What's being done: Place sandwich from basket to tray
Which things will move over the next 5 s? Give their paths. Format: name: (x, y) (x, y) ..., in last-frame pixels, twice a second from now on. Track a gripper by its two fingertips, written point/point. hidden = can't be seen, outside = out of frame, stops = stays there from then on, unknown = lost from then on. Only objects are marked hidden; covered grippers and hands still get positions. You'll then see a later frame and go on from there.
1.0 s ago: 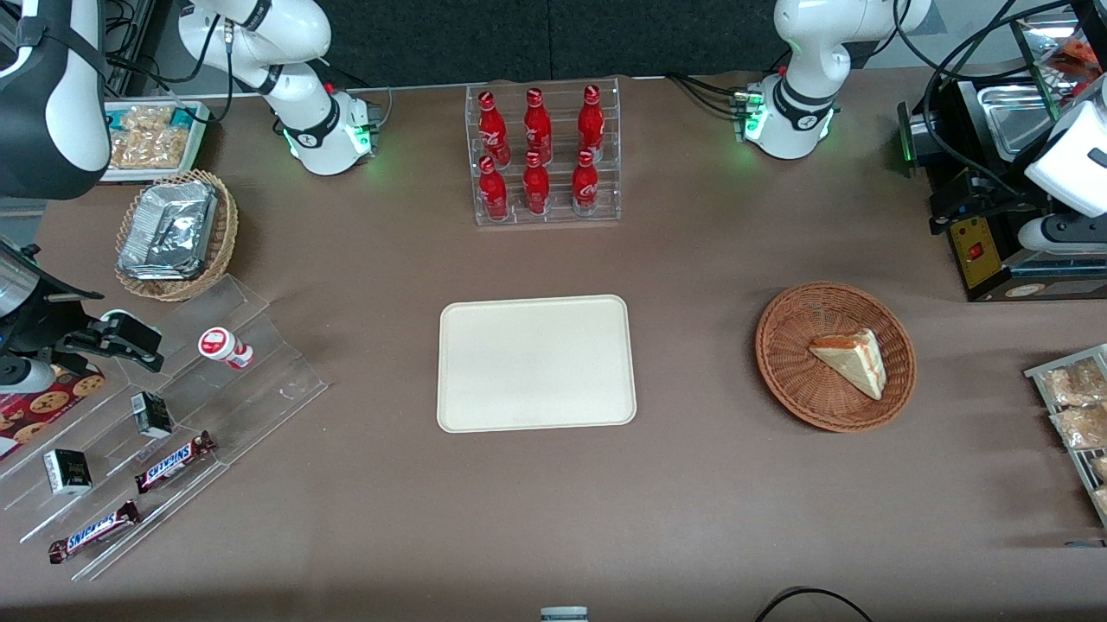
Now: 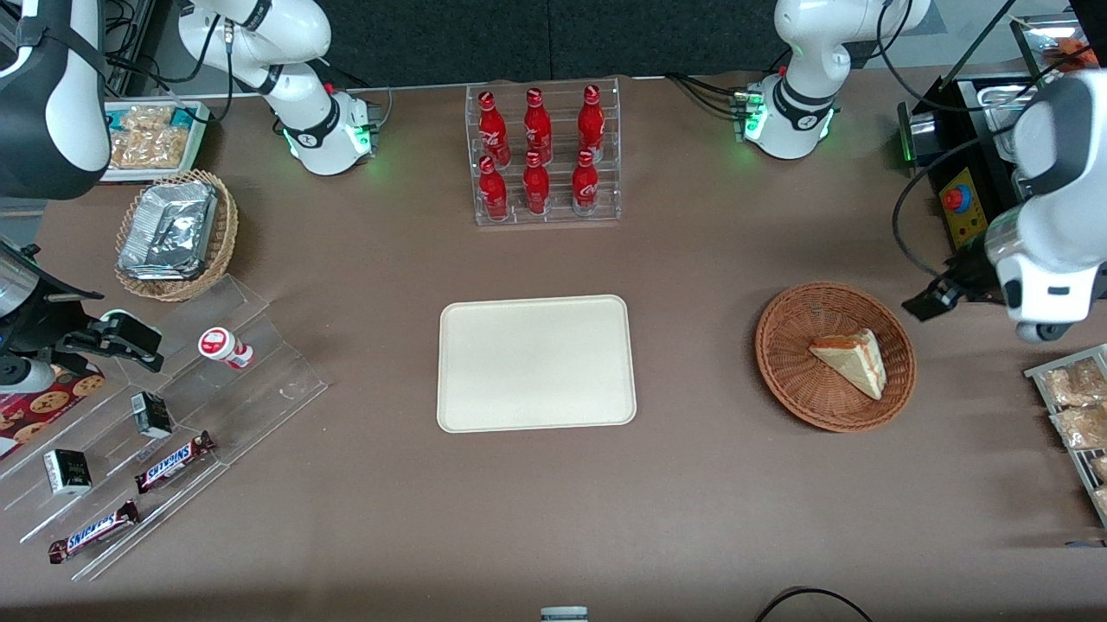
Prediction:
triangular sandwich: (853, 361) (853, 361) (853, 361) (844, 362) (786, 366) (717, 369) (602, 369) (561, 371) (540, 365) (531, 363) (531, 363)
gripper: (909, 307)/(948, 267) (888, 354)/(910, 310) (863, 375)/(882, 334) (849, 372)/(864, 340) (838, 373)/(843, 362) (713, 366)/(720, 358) (599, 358)/(608, 354) (552, 361)/(561, 360) (532, 356)/(541, 357) (509, 363)/(548, 364) (597, 352)/(657, 350)

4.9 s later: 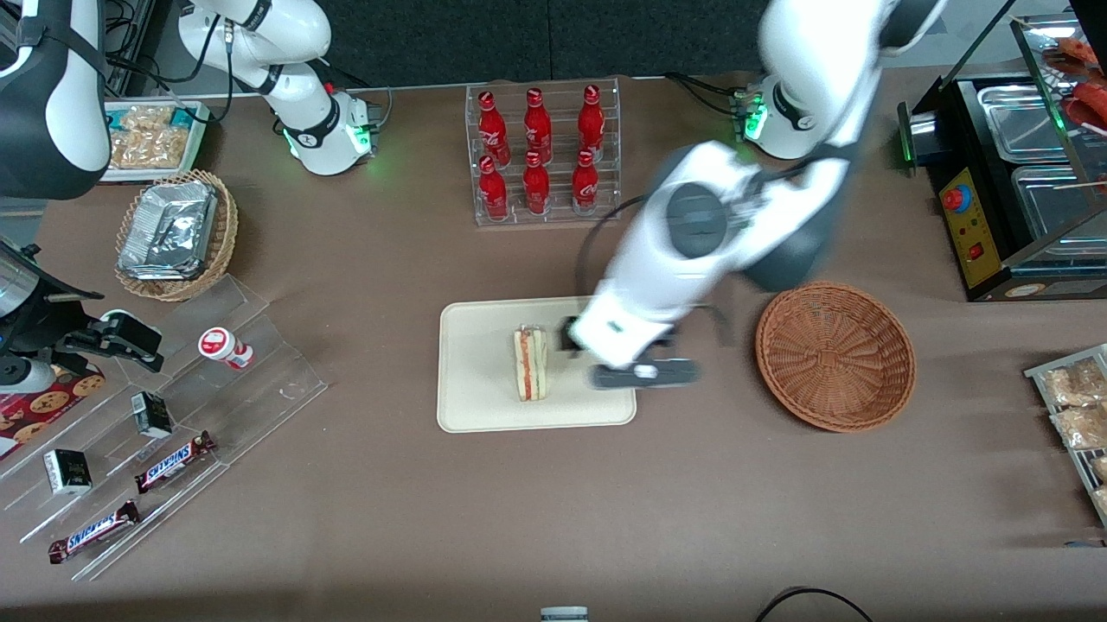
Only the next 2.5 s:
gripper: (571, 354)/(629, 351) (770, 314)/(832, 313) (919, 255)/(987, 255) (941, 236)/(1018, 233) (934, 225)/(1009, 222) (923, 228)/(995, 225)

